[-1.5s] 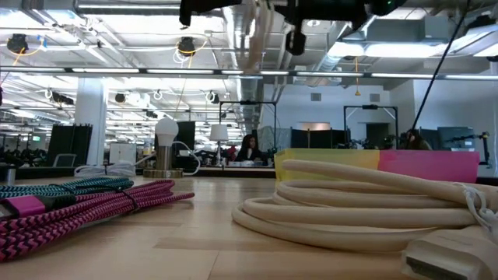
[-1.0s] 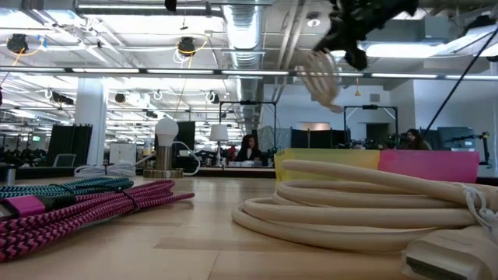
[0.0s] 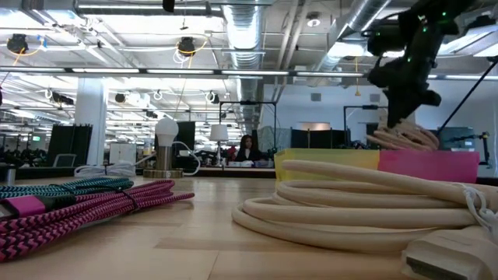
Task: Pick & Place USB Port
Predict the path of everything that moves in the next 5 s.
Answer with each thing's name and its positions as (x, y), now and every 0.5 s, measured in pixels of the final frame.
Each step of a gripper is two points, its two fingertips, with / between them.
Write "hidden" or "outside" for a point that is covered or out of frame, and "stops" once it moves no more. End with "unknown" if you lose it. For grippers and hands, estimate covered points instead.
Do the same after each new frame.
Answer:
robot's left gripper: outside outside outside outside outside outside outside outside outside (100, 67)/(100, 67) (83, 131)/(100, 118)
robot's right gripper: (390, 127)/(390, 127) (395, 144)/(396, 144) (378, 126)/(386, 130) outside/(345, 9) outside outside outside outside outside outside outside

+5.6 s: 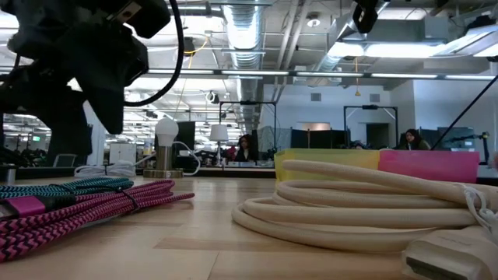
teal braided cable: (62, 191) (66, 191) (73, 190) (95, 162) (145, 93) (194, 35) (227, 17) (230, 15) (227, 17) (219, 23) (225, 17)
robot's left gripper: (87, 151)/(114, 132) (95, 203)/(124, 186) (103, 196)/(106, 194) (93, 168)/(95, 167) (167, 62)/(168, 61) (211, 23)/(212, 22) (227, 4)/(228, 2) stops
robot's right gripper: outside outside outside outside outside outside (308, 11)/(307, 22) outside/(273, 13) outside/(242, 5) outside/(226, 14) (231, 9)/(231, 33)

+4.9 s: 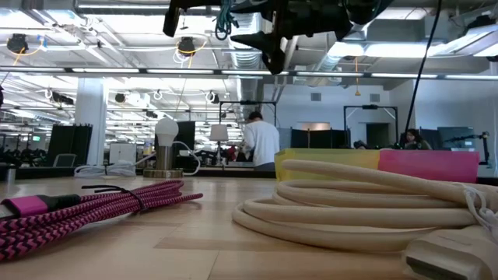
teal braided cable: (225, 17) (224, 19) (234, 21) (239, 21) (241, 20) (243, 19) (266, 45) (294, 78) (323, 110) hidden hidden
robot's left gripper: (228, 2)/(229, 1) (228, 3)/(228, 2) (230, 5)/(231, 3) (241, 9)/(242, 7) (240, 3)/(240, 3) (240, 4)/(241, 1) outside outside stops
robot's right gripper: (231, 11)/(231, 36) outside/(228, 22) outside/(226, 14) outside/(227, 15) (229, 4)/(228, 17) (229, 10)/(229, 12) (237, 12)/(237, 13) (292, 88)/(292, 89) (317, 117)/(318, 118) (326, 138)/(326, 139) (324, 139)/(330, 142)

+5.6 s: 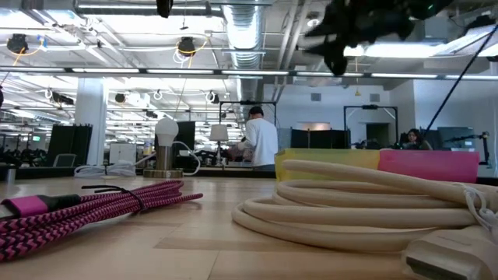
beige coiled cable with white tie: (381, 213) (381, 213) (381, 213) (381, 213) (381, 213) (381, 213) (379, 214) (380, 213) (377, 131) (370, 92) (384, 94)
robot's right gripper: (302, 42)/(301, 55) outside outside outside outside/(354, 15) (374, 98)/(383, 113) (412, 161)/(425, 173) (414, 205)/(422, 213) (389, 149)/(390, 149) (382, 85)/(382, 86) (420, 90)/(420, 90)

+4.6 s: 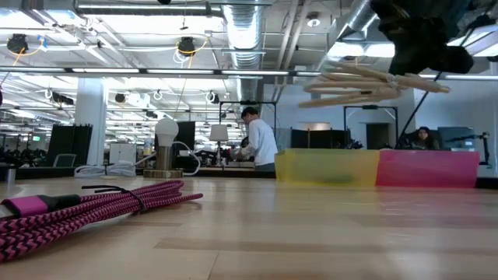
beige coiled cable with white tie: (369, 86) (388, 96) (399, 111) (397, 134) (399, 148) (403, 158) (405, 162) stops
robot's right gripper: (389, 85)/(389, 85) (423, 89)/(423, 89) (425, 91)/(425, 91) (418, 121)/(418, 121) (412, 132)/(419, 130) (374, 101)/(379, 104) outside/(340, 7) outside outside outside outside

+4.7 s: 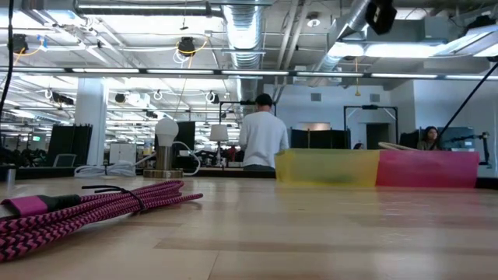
pink braided cable: (86, 212) (86, 212) (86, 212) (86, 212) (89, 212) (91, 212) (120, 184) (155, 149) (219, 46) (252, 22) (276, 67)
robot's left gripper: outside outside (156, 31)/(166, 20) (142, 156)/(178, 141) (142, 185)/(179, 175) (150, 201)/(186, 191) (158, 213)/(170, 210) (222, 171)/(226, 168) (257, 21)/(259, 18) (249, 4)/(250, 2) (281, 49)/(282, 47)
robot's right gripper: outside outside outside/(345, 6) outside/(346, 1) outside outside outside outside/(344, 8) (344, 2)/(343, 11) (344, 1)/(343, 10) outside

